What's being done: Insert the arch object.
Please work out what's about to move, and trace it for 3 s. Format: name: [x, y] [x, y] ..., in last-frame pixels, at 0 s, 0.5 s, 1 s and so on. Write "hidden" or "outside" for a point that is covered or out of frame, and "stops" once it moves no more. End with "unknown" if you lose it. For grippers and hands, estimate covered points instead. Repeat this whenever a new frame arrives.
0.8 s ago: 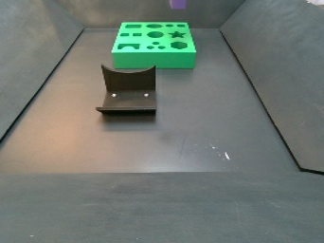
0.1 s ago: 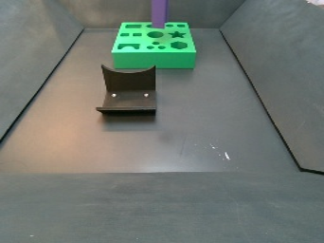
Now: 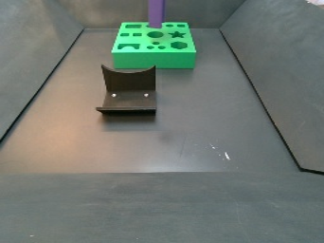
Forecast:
purple arch peg: [156, 13] [144, 14] [134, 16] [133, 18] [131, 19] [129, 22] [128, 23]

